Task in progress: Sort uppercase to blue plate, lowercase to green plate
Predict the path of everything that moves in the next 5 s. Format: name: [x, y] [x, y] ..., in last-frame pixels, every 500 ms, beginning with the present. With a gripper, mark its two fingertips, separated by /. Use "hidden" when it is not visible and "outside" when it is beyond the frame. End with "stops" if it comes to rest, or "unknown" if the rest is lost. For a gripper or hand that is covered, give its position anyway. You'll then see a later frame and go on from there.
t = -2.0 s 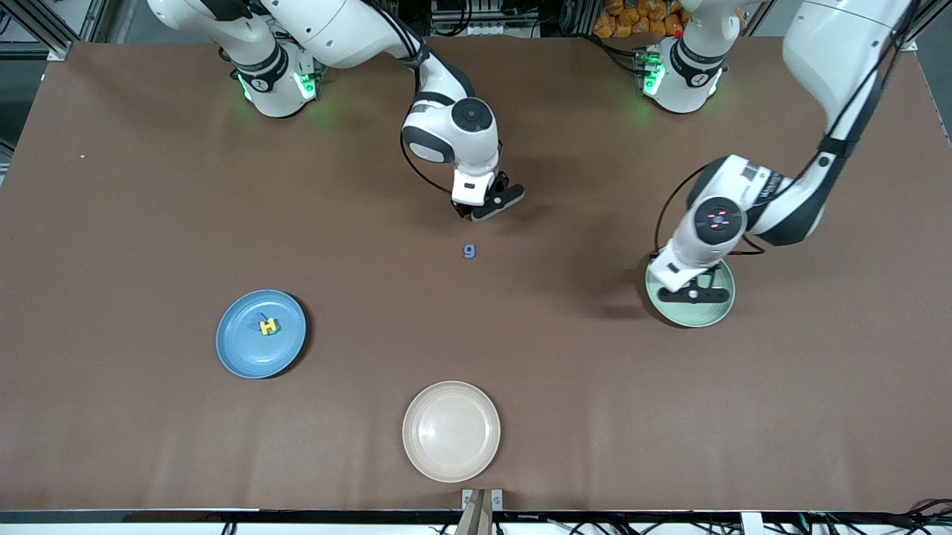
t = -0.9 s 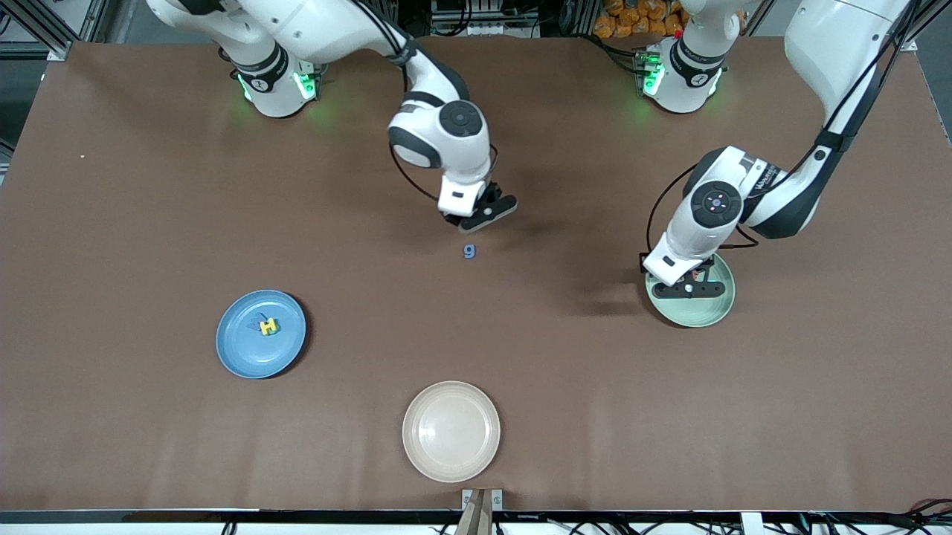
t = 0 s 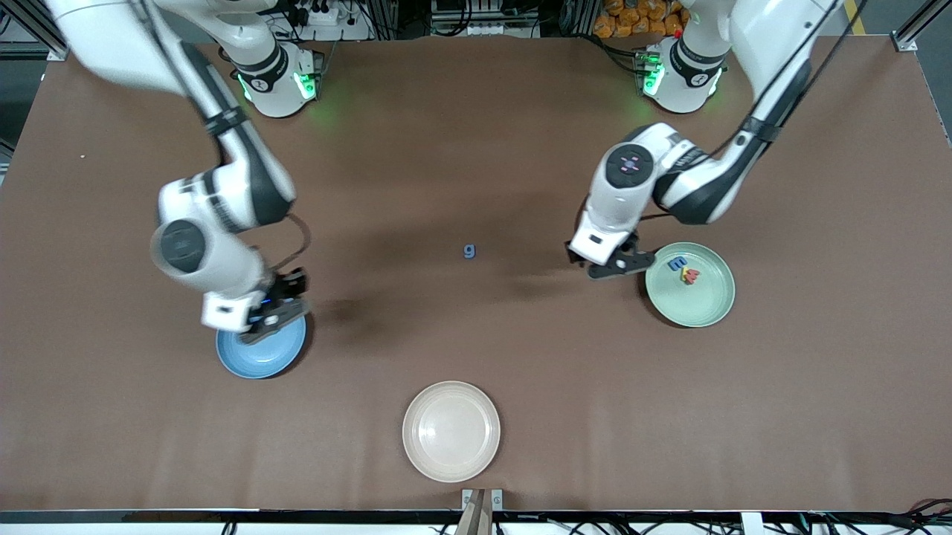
robot's left gripper: [580, 264]/[606, 258] [521, 253]/[546, 245] [477, 247]/[504, 242] [464, 256]/[489, 252] [457, 254]/[481, 249] [457, 251]/[481, 246] [461, 253]/[485, 248] stops
robot's right gripper: [280, 307]/[295, 299] [240, 326]/[254, 318] [232, 338]/[256, 324] [194, 340]/[236, 316] [126, 298]/[176, 273] [55, 254]/[117, 235] [25, 241]/[91, 234] [22, 239]/[85, 236] [30, 238]/[91, 237] [48, 234]/[107, 234] [50, 232]/[109, 232]

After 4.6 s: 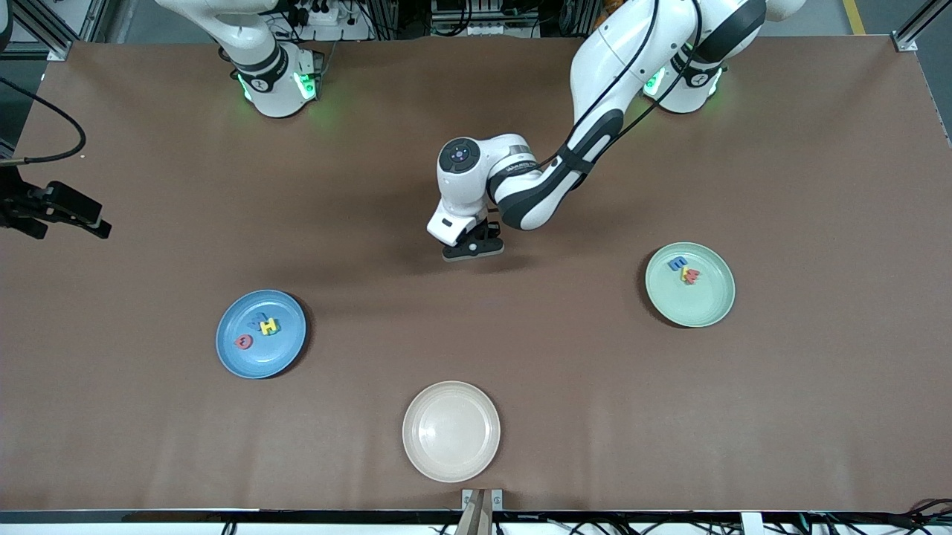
robot's left gripper: [465, 251]/[476, 250] [475, 254]/[486, 252] [517, 263]/[529, 262] [593, 260]/[606, 260] [668, 261]/[681, 263] [694, 266]/[706, 268] [690, 265]/[719, 271] [738, 269]/[786, 274] [805, 263]/[861, 268] [827, 253]/[889, 260] [816, 245]/[881, 250]

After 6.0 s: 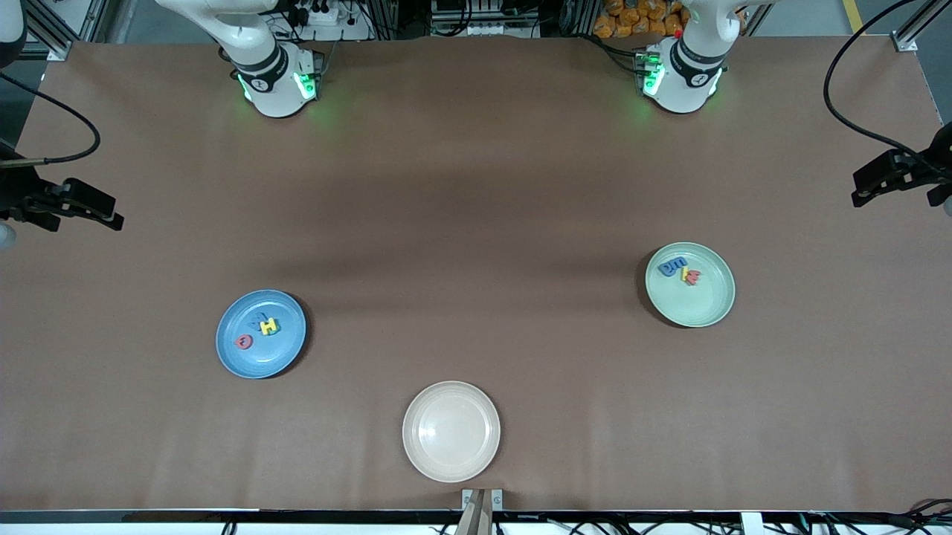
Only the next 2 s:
robot's left gripper: [856, 203]/[927, 201] [854, 195]/[923, 193] [856, 185]/[925, 181] [853, 183]/[920, 178] [836, 200]/[898, 197]

